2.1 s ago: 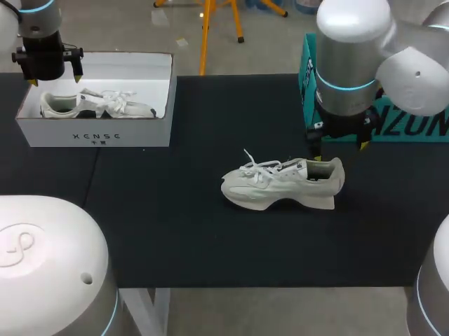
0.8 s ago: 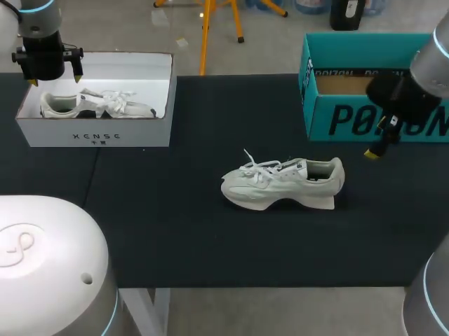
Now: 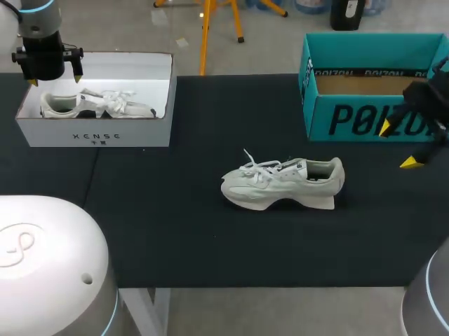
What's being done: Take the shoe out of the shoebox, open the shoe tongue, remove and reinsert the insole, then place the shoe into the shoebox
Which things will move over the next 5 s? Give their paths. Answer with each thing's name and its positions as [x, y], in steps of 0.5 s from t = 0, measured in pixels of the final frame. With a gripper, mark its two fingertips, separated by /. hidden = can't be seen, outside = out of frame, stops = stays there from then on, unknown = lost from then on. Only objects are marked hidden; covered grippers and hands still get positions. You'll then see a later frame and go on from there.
robot's left gripper: [75, 81]/[39, 84] [75, 81]/[39, 84] [75, 81]/[39, 84] [75, 81]/[39, 84] [74, 81]/[39, 84] [75, 81]/[39, 84] [75, 81]/[39, 84] [75, 81]/[39, 84] [75, 81]/[39, 84] [75, 81]/[39, 84] [100, 87]/[66, 92]
robot's right gripper: [404, 168]/[385, 140] [404, 170]/[387, 141] [396, 180]/[387, 149] [388, 191]/[377, 161] [376, 194]/[365, 165] [358, 194]/[350, 166] [349, 198]/[343, 171] [337, 200]/[332, 173] [328, 204]/[322, 177] stops

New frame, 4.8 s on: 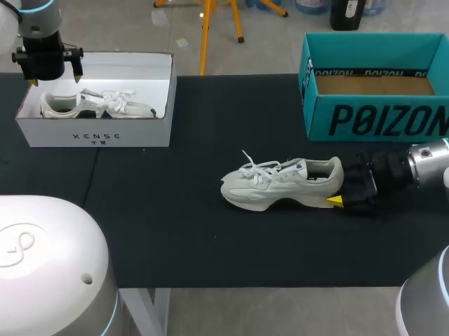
robot's left gripper: [76, 81]/[41, 85] [138, 95]/[105, 104] [151, 98]/[121, 109] [168, 101]/[144, 120] [205, 129]/[199, 156] [199, 128]/[212, 154] [211, 130]/[238, 151] [231, 146]/[267, 156] [257, 150]/[293, 159] [276, 162]/[311, 171] [272, 169]/[305, 176]

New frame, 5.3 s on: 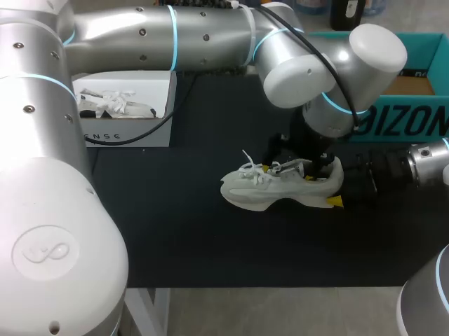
robot's left gripper: [267, 171]/[299, 178] [273, 168]/[301, 174] [283, 165]/[288, 166] [266, 167]/[267, 167] [270, 168]/[287, 168] [278, 167]/[287, 166] [264, 168]/[264, 168] [264, 154]/[280, 155] [265, 124]/[295, 142] [277, 120]/[293, 149] [296, 139]/[300, 151]

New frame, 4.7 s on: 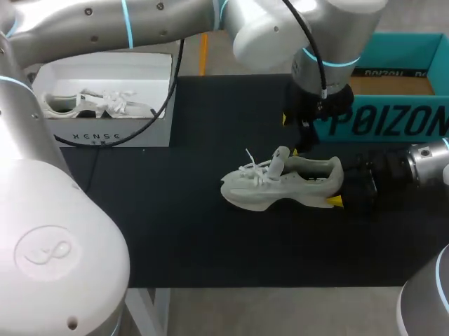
robot's left gripper: [289, 126]/[298, 152] [299, 151]/[300, 154] [307, 170]/[307, 170] [303, 182]/[303, 182] [301, 179]/[303, 186] [297, 184]/[299, 192] [298, 190]/[298, 190] [298, 185]/[298, 185] [298, 174]/[298, 174] [293, 165]/[293, 165] [301, 168]/[301, 168]

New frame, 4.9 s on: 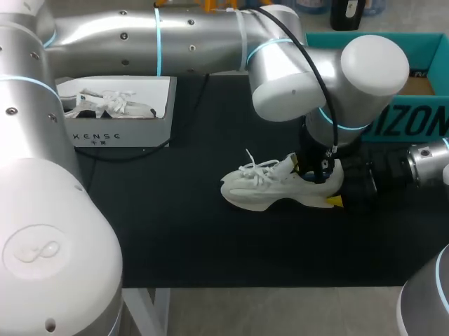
blue and black insole: [283, 183] hidden hidden hidden hidden hidden [293, 176] hidden [296, 176] [301, 172] [310, 168]
robot's left gripper: [300, 168]/[300, 168] [306, 169]/[308, 177] [308, 170]/[310, 180] [308, 180]/[308, 181] [308, 179]/[309, 180] [302, 169]/[303, 170] [312, 169]/[312, 170] [324, 173]/[324, 174] [316, 170]/[317, 171] [323, 159]/[324, 160] [329, 158]/[329, 159]

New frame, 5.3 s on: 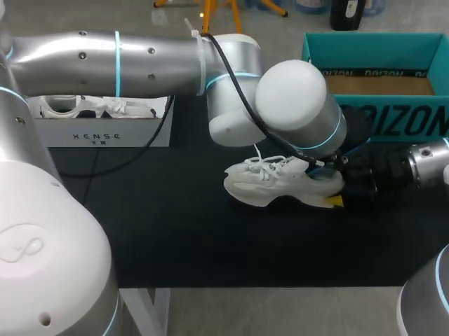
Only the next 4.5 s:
blue and black insole: [317, 167] [328, 160] [334, 131] [340, 103] [324, 86] [302, 76] [276, 76] stops
robot's left gripper: [339, 157]/[339, 158] [360, 140]/[360, 140] [366, 87]/[366, 87] [347, 83]/[347, 83] [329, 61]/[329, 62] [296, 49]/[296, 49] [269, 48]/[270, 48] stops
robot's right gripper: [327, 201]/[323, 178] [327, 201]/[322, 178] [327, 201]/[322, 178] [327, 201]/[322, 178] [327, 201]/[322, 178] [327, 201]/[322, 178] [327, 201]/[322, 178] [327, 203]/[322, 176] [345, 199]/[340, 171] [371, 178]/[361, 148]

